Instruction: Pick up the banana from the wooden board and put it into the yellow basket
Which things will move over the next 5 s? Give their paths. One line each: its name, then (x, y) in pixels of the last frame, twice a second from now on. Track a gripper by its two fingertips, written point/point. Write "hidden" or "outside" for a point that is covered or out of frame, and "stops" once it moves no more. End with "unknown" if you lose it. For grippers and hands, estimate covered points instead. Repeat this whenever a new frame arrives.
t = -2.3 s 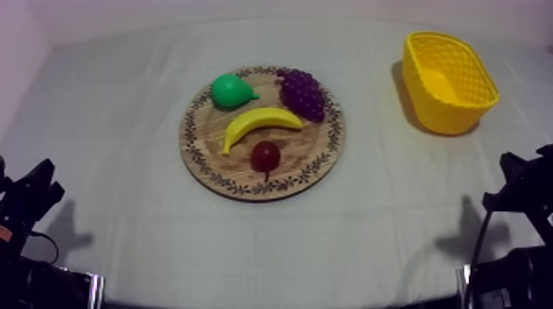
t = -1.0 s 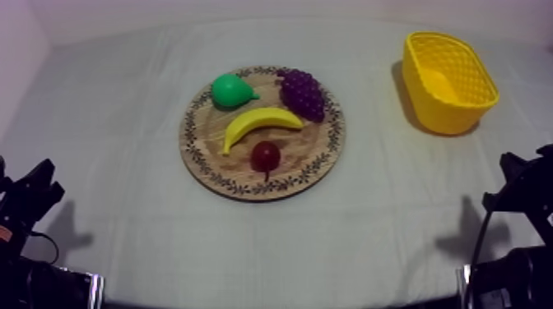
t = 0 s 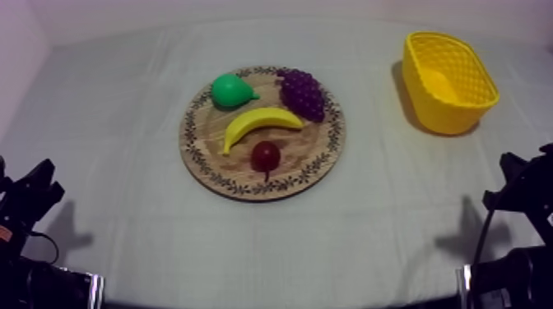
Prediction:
robot's right gripper: (505, 158)/(506, 157) (511, 140)/(512, 139) (517, 78)/(518, 78) (498, 19)/(499, 18) outside outside outside (320, 12)/(321, 12) (312, 31)/outside (293, 56)/(300, 12) (264, 89)/(269, 51)

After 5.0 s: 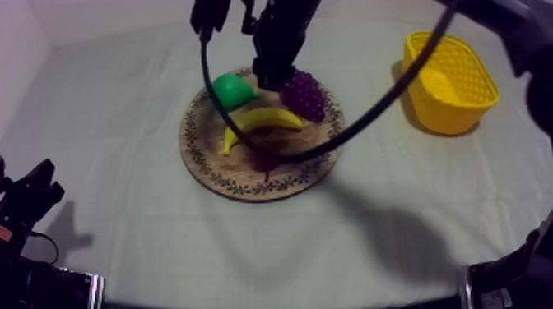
yellow banana: (261, 122) (261, 122) (261, 121) (260, 116) (279, 73) (344, 21) (430, 20) (464, 39) (460, 64) (452, 78) (446, 83)
robot's right gripper: (264, 89)/(269, 51) (262, 115)/(265, 83) (259, 131)/(261, 101) (257, 129)/(258, 112) (275, 88)/(276, 74) outside outside (453, 42)/(467, 40) (447, 65)/(468, 61) (471, 43)/(475, 42) (506, 57)/(507, 57)

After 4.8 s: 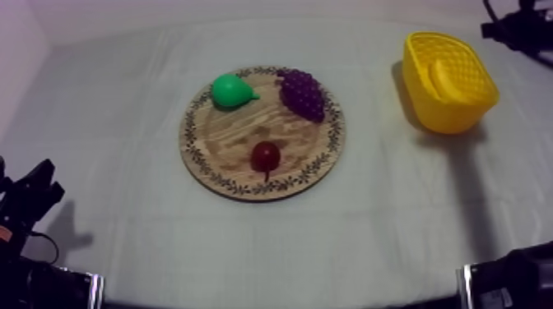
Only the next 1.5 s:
robot's right gripper: (498, 34)/(499, 34) (506, 118)/(507, 118) (504, 156)/(504, 156) (504, 158)/(504, 158)

